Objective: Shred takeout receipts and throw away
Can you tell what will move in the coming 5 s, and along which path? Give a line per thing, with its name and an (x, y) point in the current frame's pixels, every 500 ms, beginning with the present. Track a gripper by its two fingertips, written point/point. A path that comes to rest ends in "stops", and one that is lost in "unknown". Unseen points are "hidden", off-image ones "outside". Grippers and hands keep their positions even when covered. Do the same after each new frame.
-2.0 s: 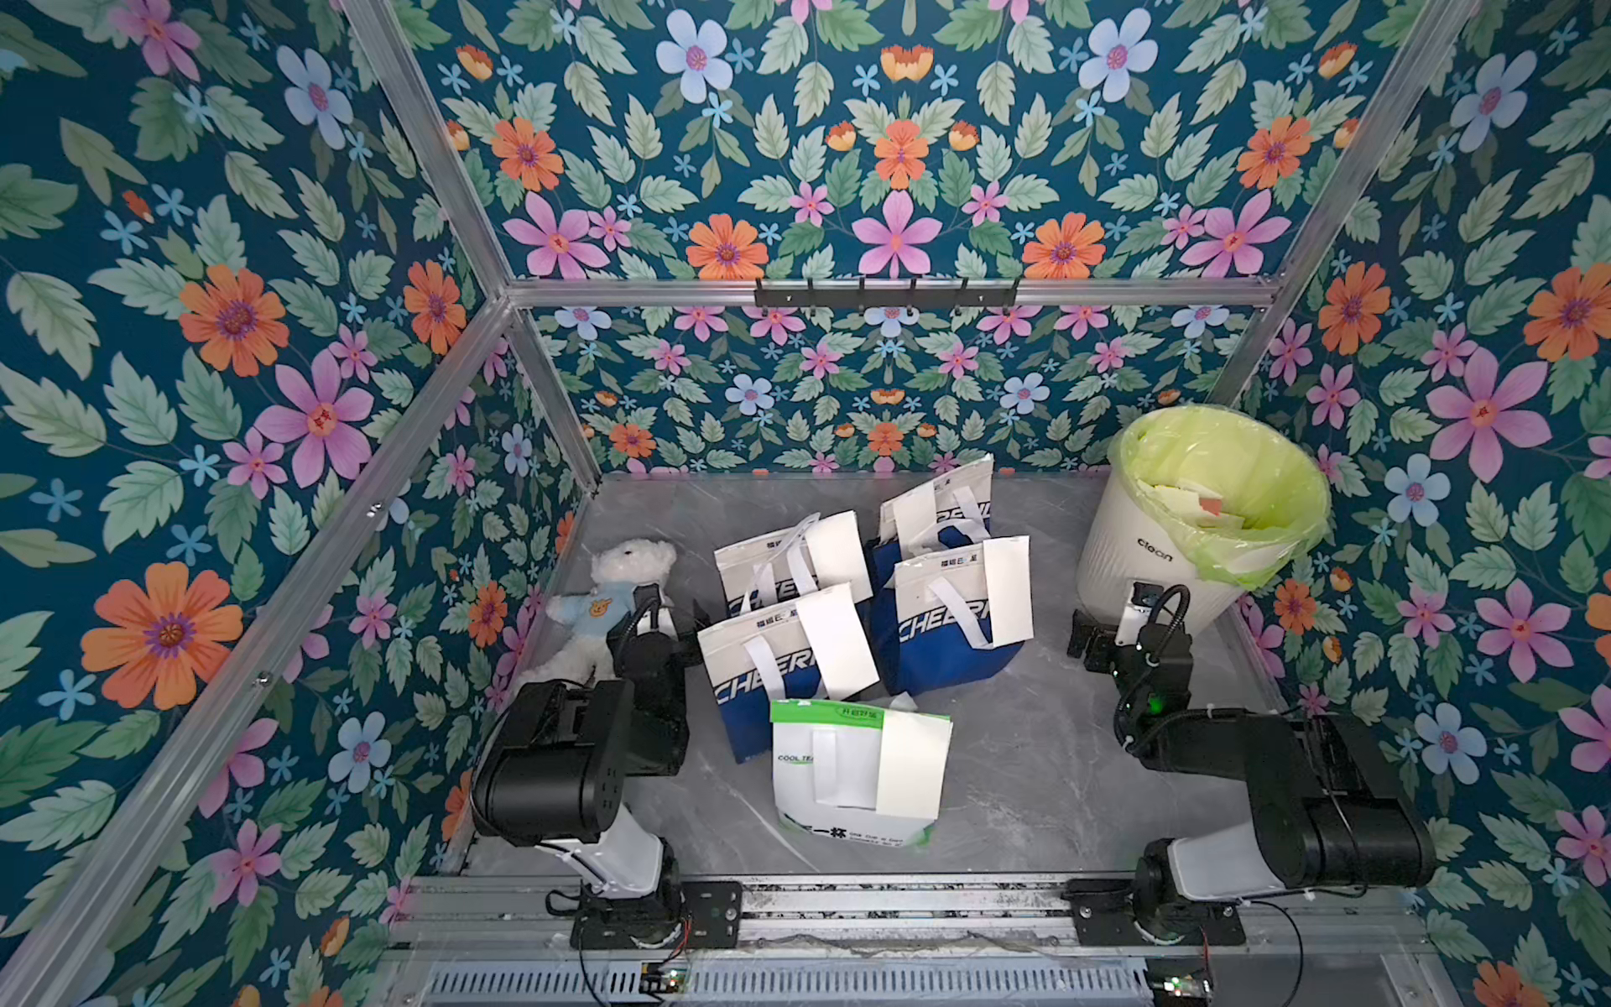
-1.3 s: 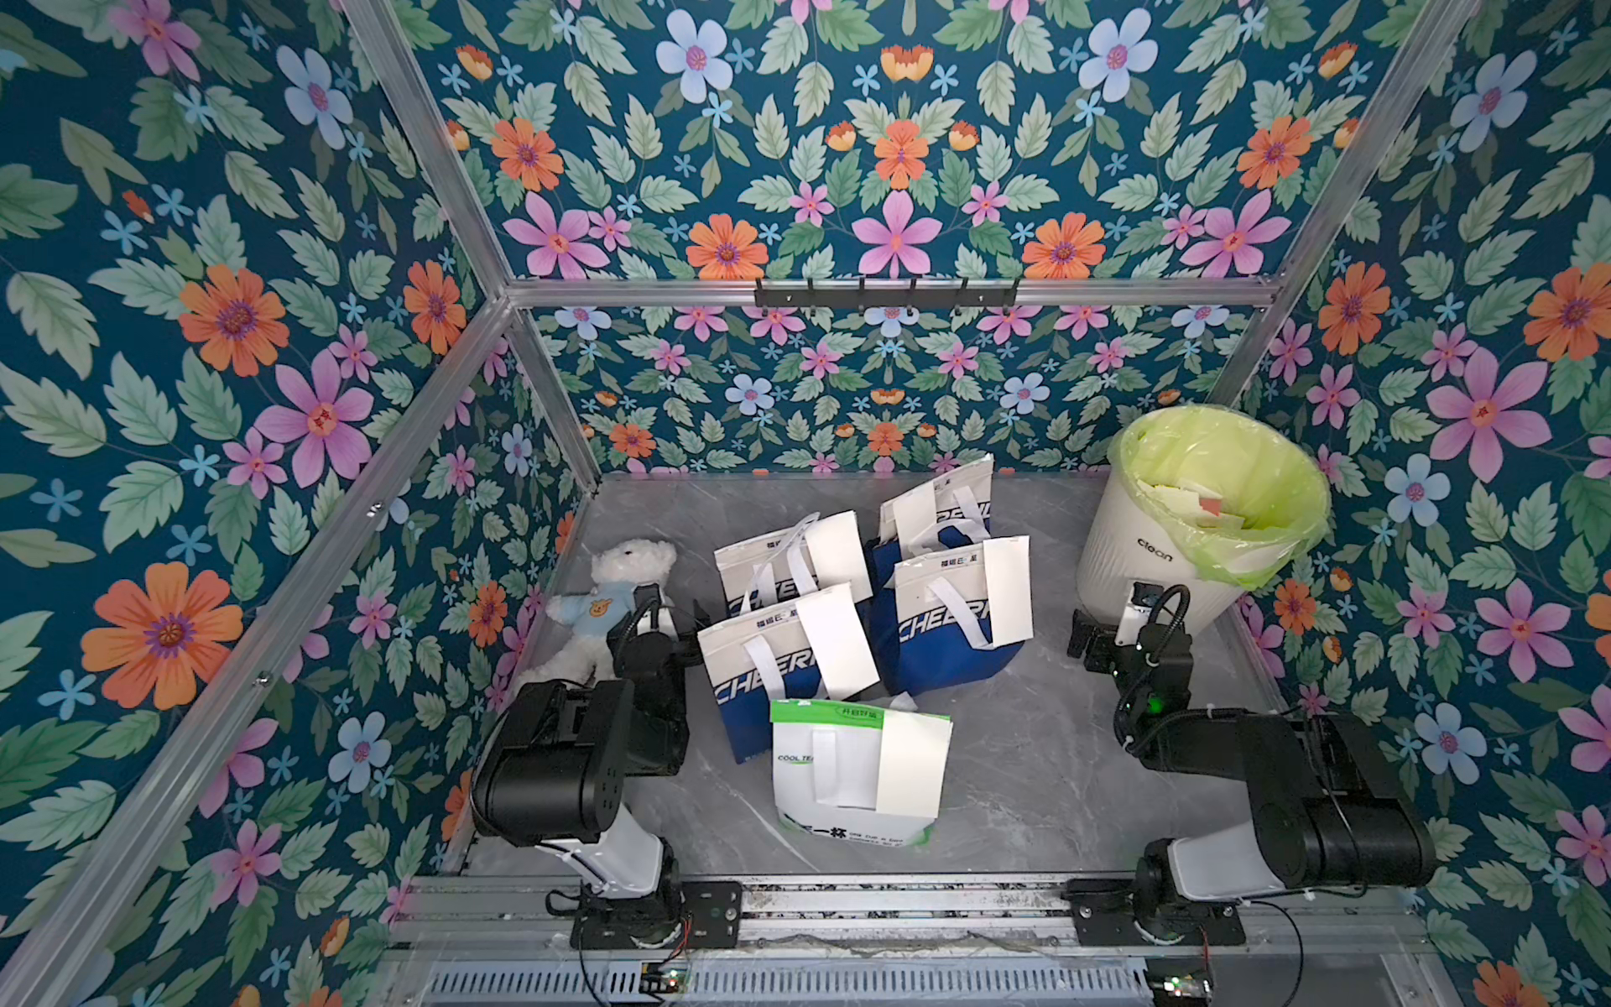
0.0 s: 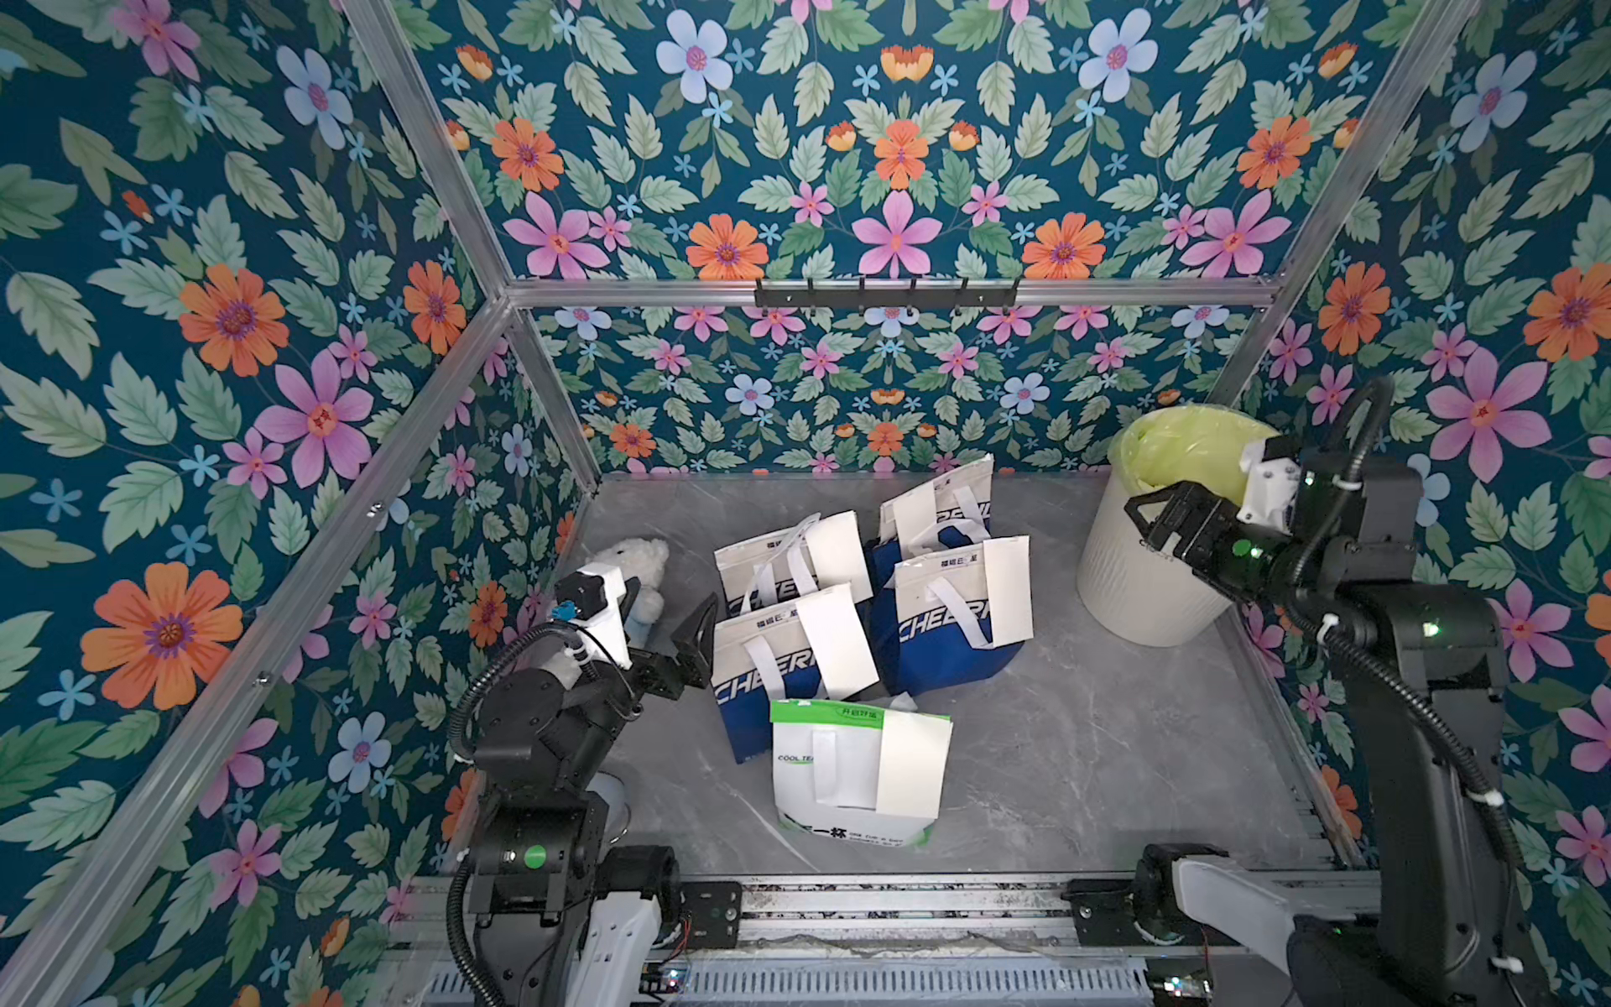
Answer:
white bin with green liner: (1193, 524) (1193, 524) (1193, 524) (1193, 524) (1185, 568) (1172, 608) (1152, 625) stops
white paper receipt: (914, 763) (914, 763) (914, 763) (914, 763) (914, 763) (914, 763) (914, 763) (915, 761) (921, 750) (928, 737) (934, 723)
robot's left gripper: (643, 580)/(717, 596) (680, 524)/(749, 559) (738, 519)/(799, 547) (818, 554)/(876, 596) (814, 587)/(872, 633) (811, 589)/(864, 649) (816, 630)/(851, 698) (834, 656)/(860, 717) (864, 698)/(870, 712) (866, 699)/(866, 700) (885, 688)/(885, 689)
robot's right gripper: (1132, 505)/(1183, 542) (1135, 465)/(1199, 492) (1106, 483)/(1155, 496) (1128, 496)/(1145, 498) (1142, 511)/(1144, 511) (1096, 568)/(1098, 567) (1066, 587)/(1077, 585) (1051, 603)/(1098, 593) (998, 668)/(1041, 651) (970, 694)/(1014, 679) (898, 705)/(957, 678)

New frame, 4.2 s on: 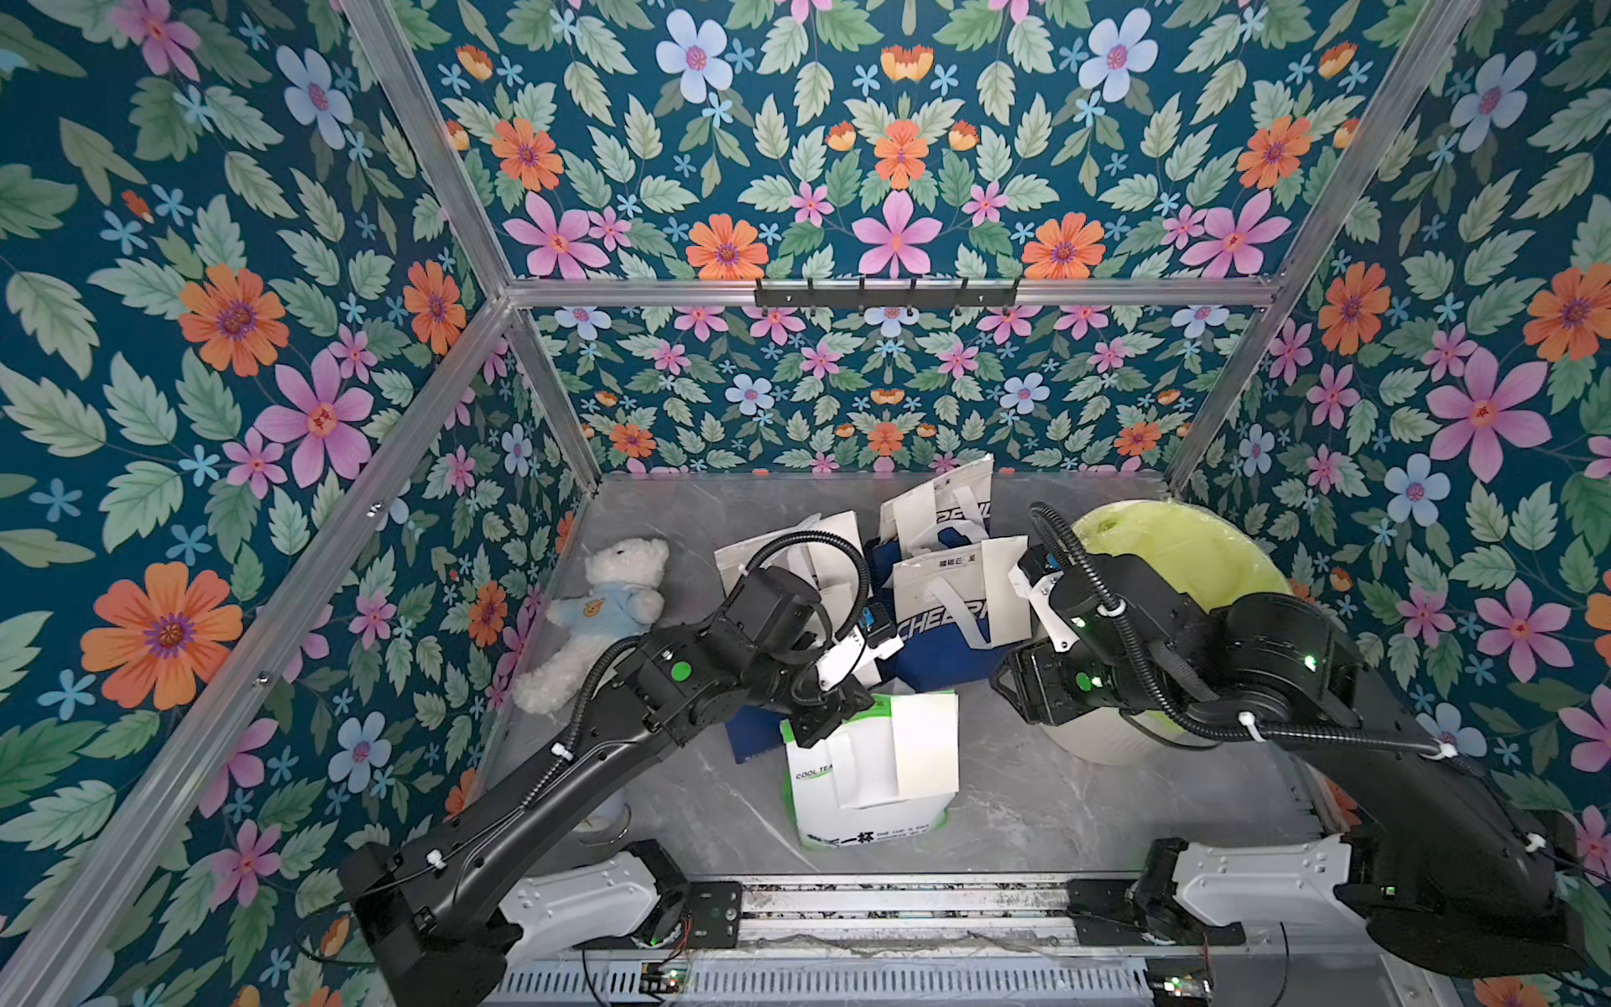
white paper receipt: (924, 745) (930, 731) (936, 717) (944, 705) (952, 692) (956, 687) (954, 694) (952, 687) (956, 681) (961, 673) (957, 663)
robot's right gripper: (993, 680)/(1036, 664) (929, 709)/(977, 686) (897, 695)/(953, 672) (920, 672)/(964, 657) (916, 676)/(982, 652) (917, 676)/(963, 659) (906, 681)/(956, 662) (920, 678)/(964, 663) (925, 675)/(942, 669) (924, 666)/(956, 654) (933, 653)/(943, 650)

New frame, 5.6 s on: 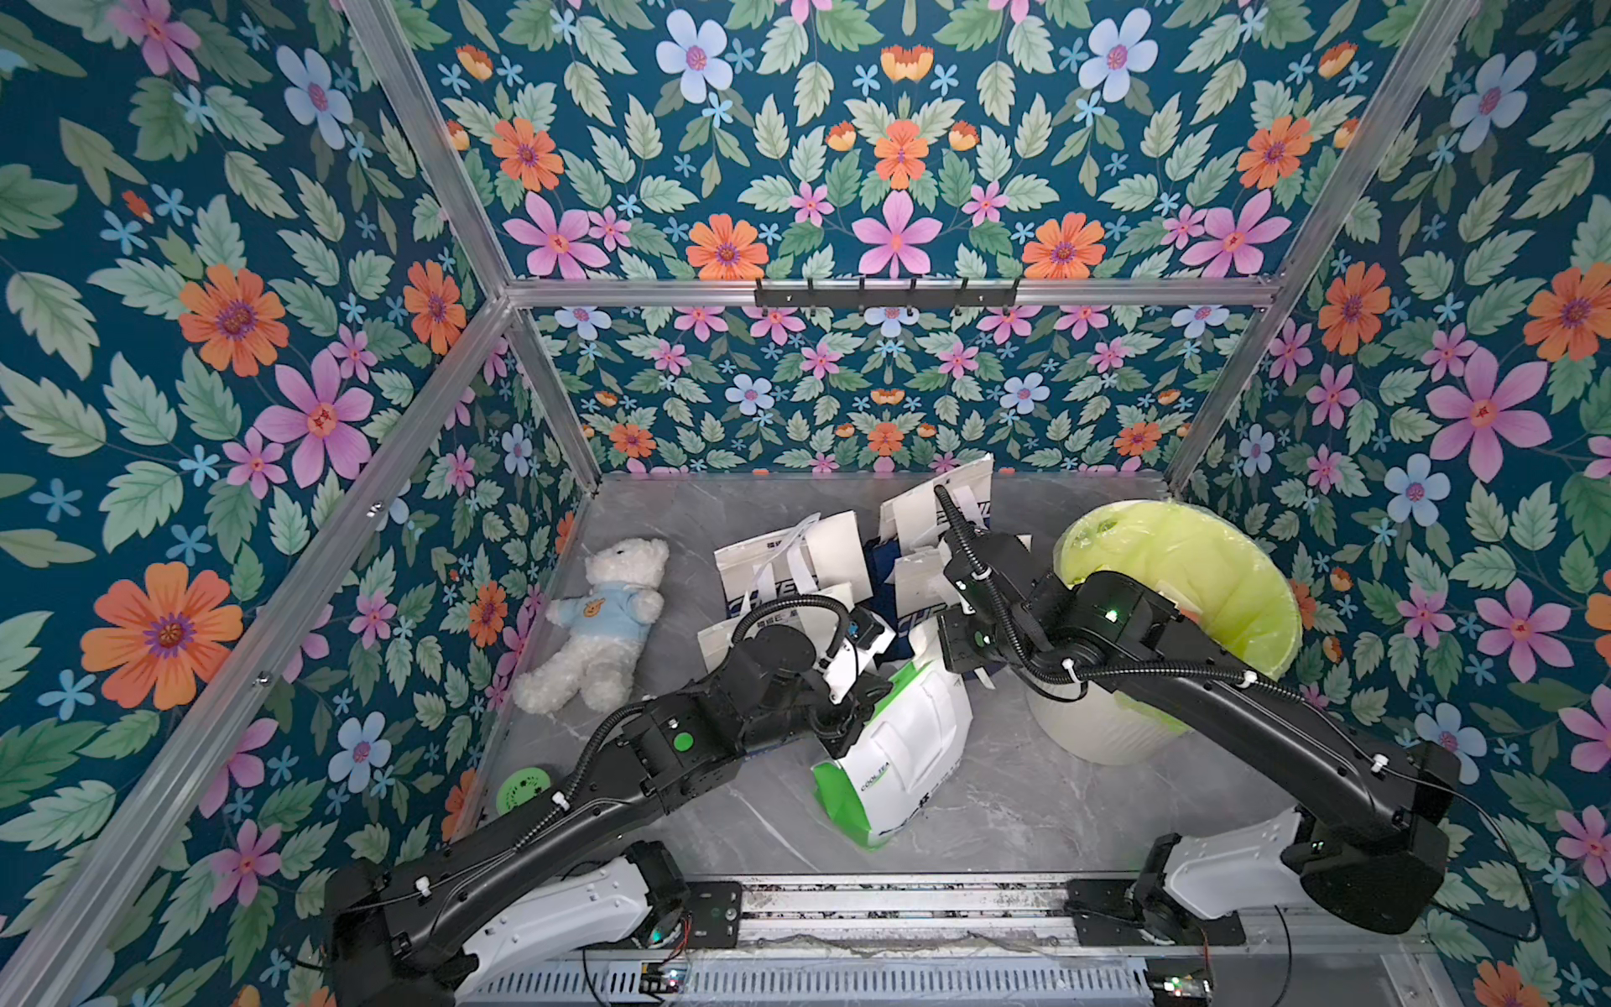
white paper receipt: (959, 647) (951, 602) (968, 614) (967, 628) (973, 631) (982, 629) (982, 629) (987, 631) (988, 648) (982, 678) (978, 688)
robot's left gripper: (892, 693)/(892, 694) (891, 691)/(891, 692) (884, 675)/(884, 676) (831, 595)/(887, 656) (922, 586)/(953, 634) (948, 579)/(961, 599) (949, 580)/(965, 603) (966, 586)/(967, 587) (965, 602)/(966, 603) (973, 632)/(974, 634) (963, 624)/(973, 651)
robot's right gripper: (951, 628)/(952, 628) (957, 598)/(959, 598) (989, 604)/(991, 604) (972, 621)/(974, 621) (983, 622)/(984, 622) (982, 619)/(983, 619) (980, 620)/(981, 619) (978, 618)/(979, 618) (989, 631)/(1016, 609) (981, 640)/(997, 619) (973, 652)/(973, 650)

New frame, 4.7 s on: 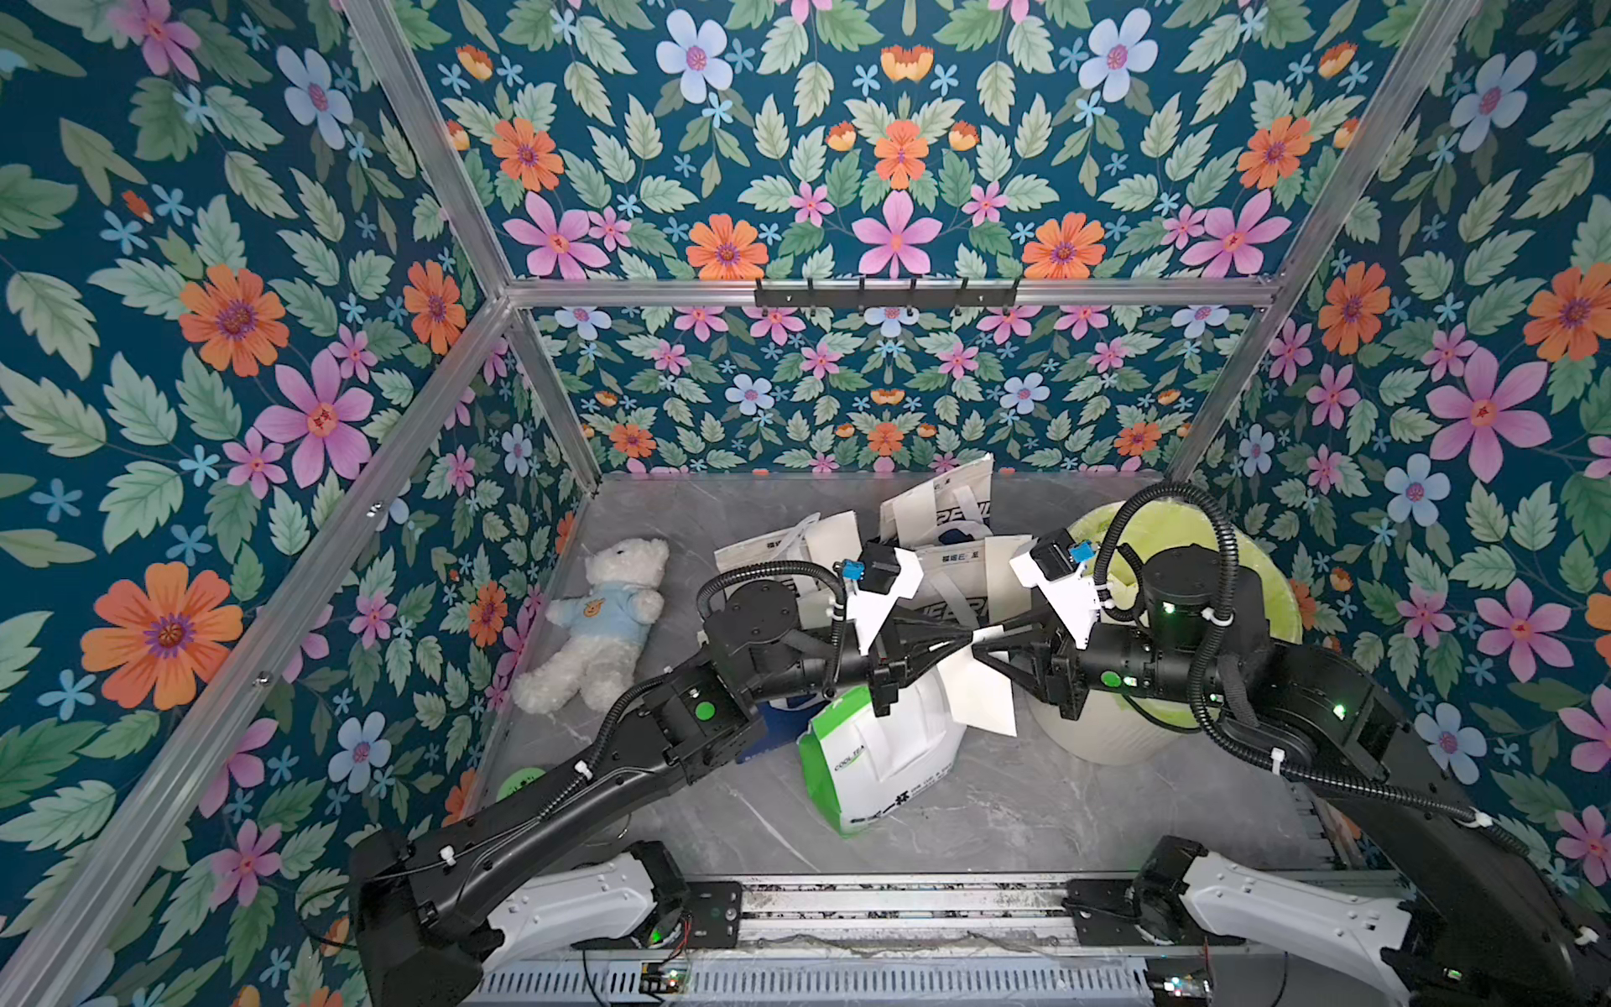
white paper receipt: (977, 682) (978, 693) (978, 697) (977, 697) (972, 705) (962, 684) (926, 689) (904, 690) (935, 660) (953, 638) (969, 619)
robot's left gripper: (972, 634)/(973, 635) (948, 617)/(969, 667) (971, 627)/(976, 643) (971, 641)/(971, 641) (969, 642)/(969, 642) (966, 630)/(966, 630) (965, 647)/(965, 648) (923, 640)/(924, 641) (936, 625)/(936, 625) (957, 602)/(957, 602) (950, 575)/(950, 575)
robot's right gripper: (973, 649)/(983, 635) (982, 653)/(982, 653) (979, 651)/(980, 651) (969, 659)/(975, 645) (976, 646)/(979, 639) (962, 628)/(963, 627) (979, 596)/(981, 595) (1112, 549)/(1114, 549) (1178, 591)/(1180, 592) (1129, 567)/(1184, 587) (1083, 561)/(1111, 567)

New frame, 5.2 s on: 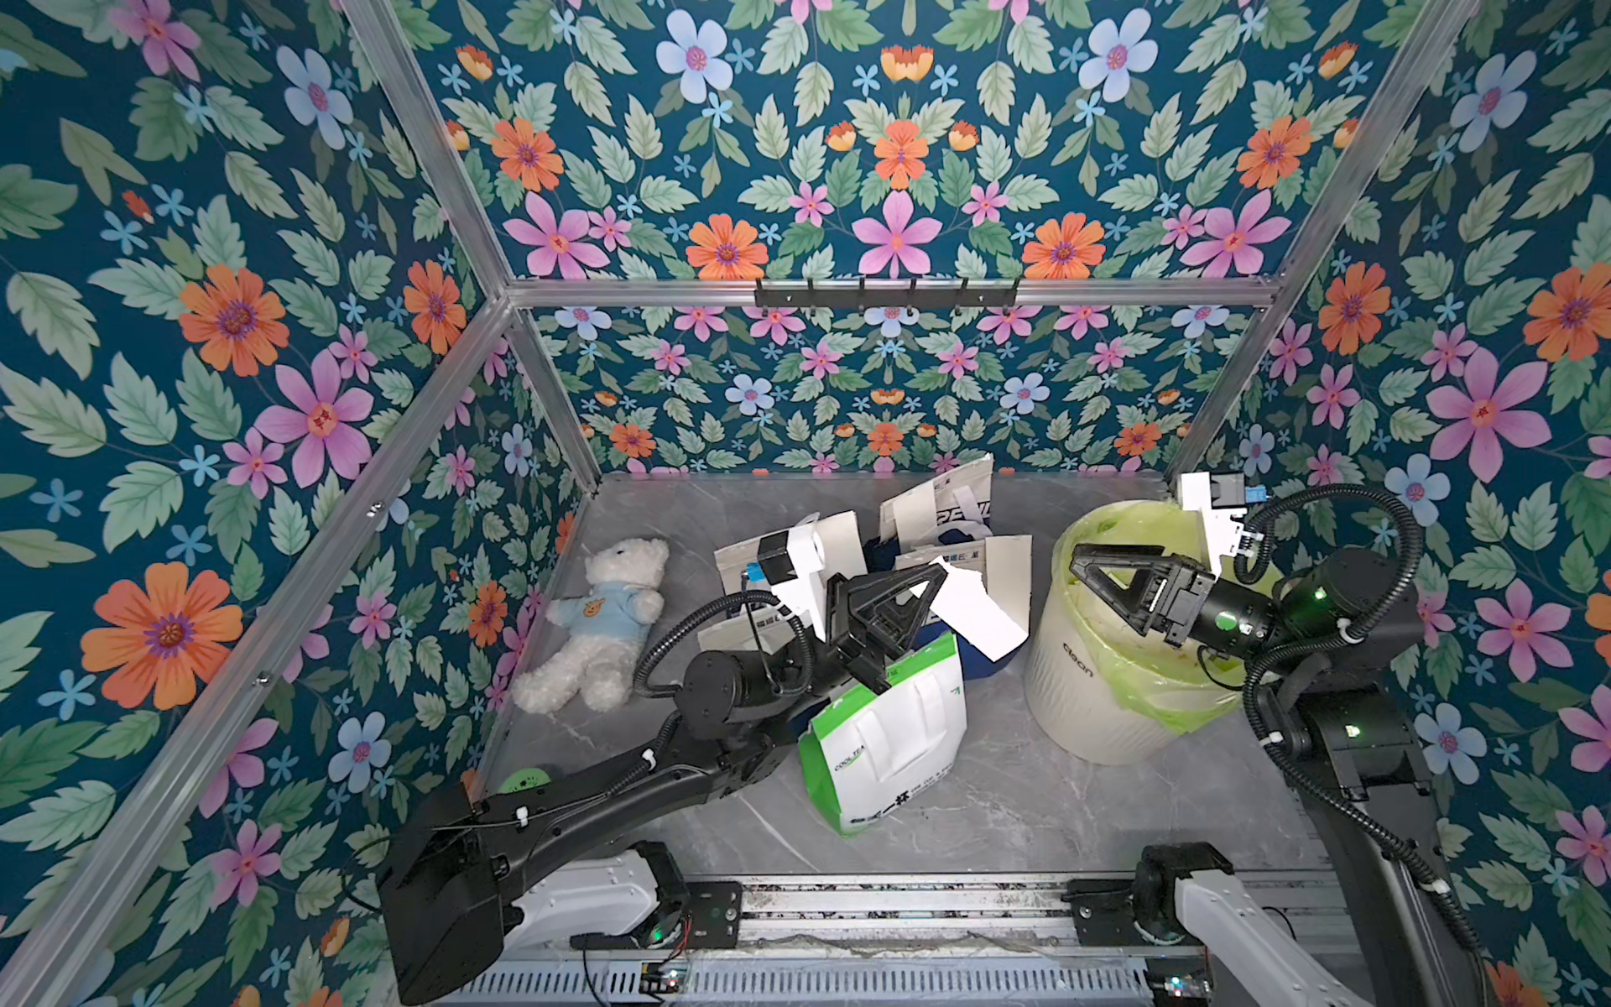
white paper receipt: (974, 609) (974, 605) (980, 605) (994, 612) (1000, 658) (1003, 674) (1004, 680) (1000, 680) (992, 680) (1002, 672) (999, 657)
robot's left gripper: (941, 565)/(941, 565) (938, 556)/(938, 557) (941, 554)/(941, 554) (897, 507)/(938, 559) (956, 547)/(978, 629) (990, 619)/(988, 670) (1001, 630)/(1000, 664) (1002, 643)/(1003, 654) (992, 659)/(992, 659) (990, 641)/(990, 641) (996, 635)/(996, 635)
robot's right gripper: (1075, 561)/(1075, 551) (996, 613)/(996, 589) (990, 602)/(990, 591) (1009, 617)/(1009, 616) (1014, 665)/(1015, 664) (1012, 677)/(1012, 677) (1010, 675)/(1010, 674) (1008, 675)/(1008, 674) (1004, 681)/(1016, 658) (993, 659)/(999, 645) (995, 648)/(999, 638)

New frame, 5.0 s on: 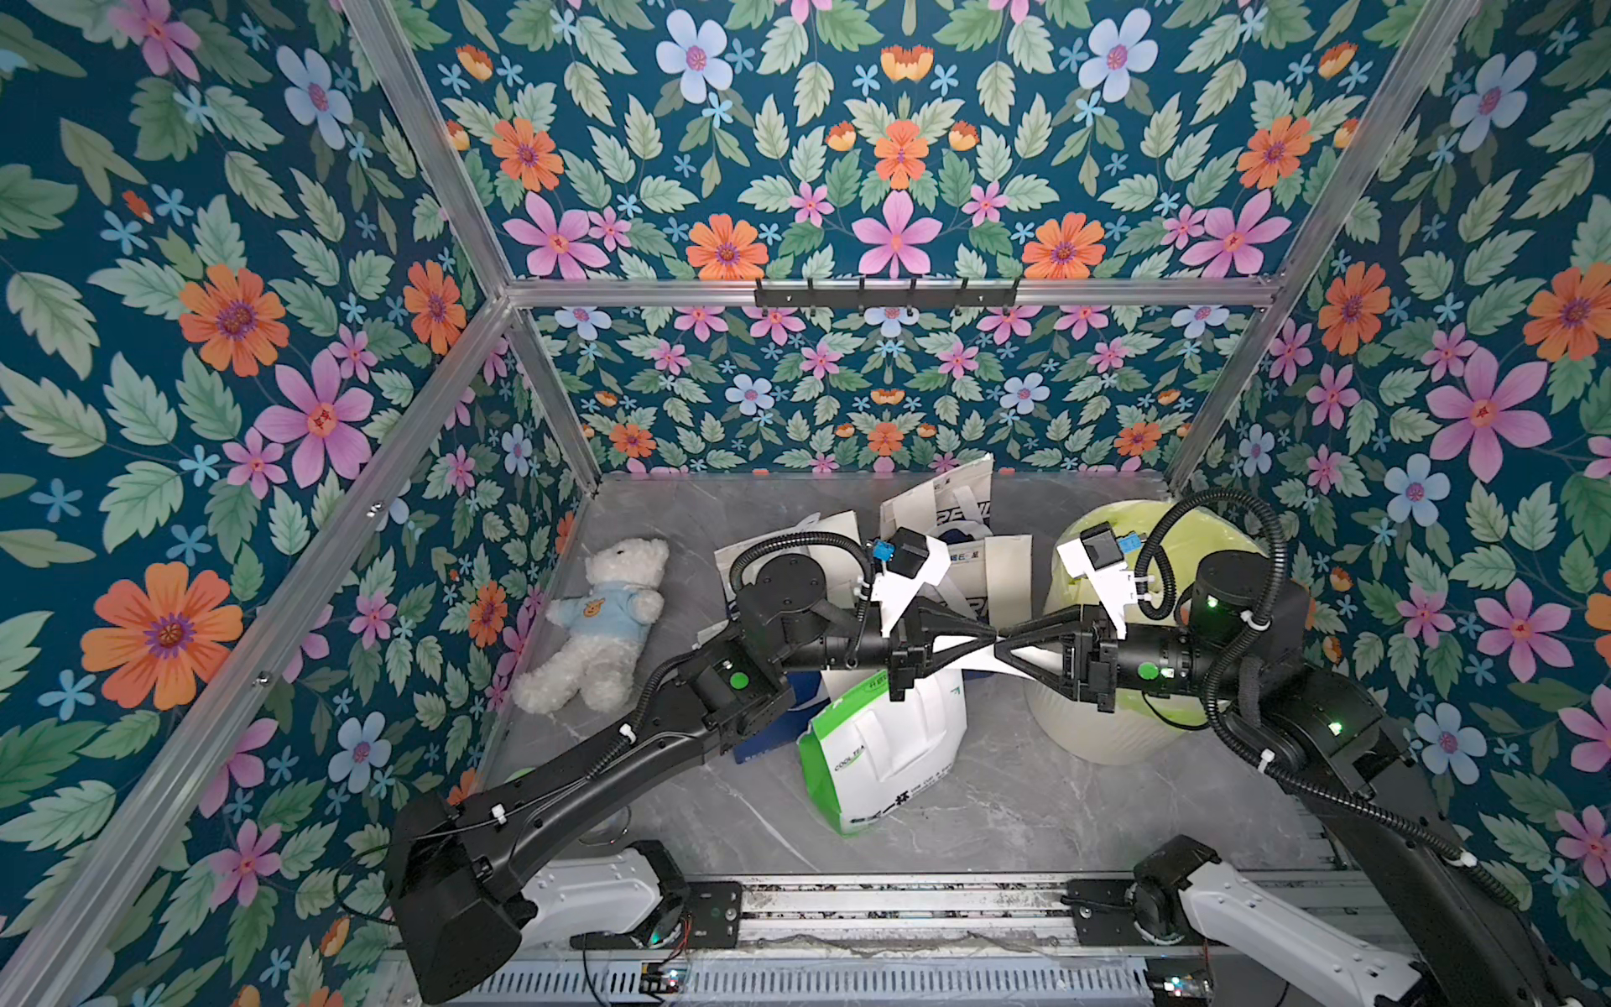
white paper receipt: (999, 657) (997, 657) (997, 657) (994, 657) (994, 657) (987, 656) (957, 647) (974, 618) (1048, 575) (1139, 593) hidden
robot's left gripper: (996, 635)/(996, 635) (994, 634)/(994, 634) (993, 637)/(993, 637) (992, 640)/(992, 640) (991, 639)/(991, 639) (988, 634)/(988, 634) (967, 635)/(967, 635) (982, 603)/(982, 603) (1063, 559)/(1063, 559) (1183, 557)/(1183, 557) (1169, 552)/(1216, 606)
robot's right gripper: (995, 648)/(999, 638) (996, 641)/(996, 641) (996, 640)/(998, 638) (994, 638)/(997, 631) (994, 638)/(997, 629) (992, 629)/(992, 629) (1010, 601)/(1011, 601) (1182, 574)/(1183, 574) (1138, 567)/(1193, 592) (1203, 590)/(1255, 612) (1182, 592)/(1232, 613)

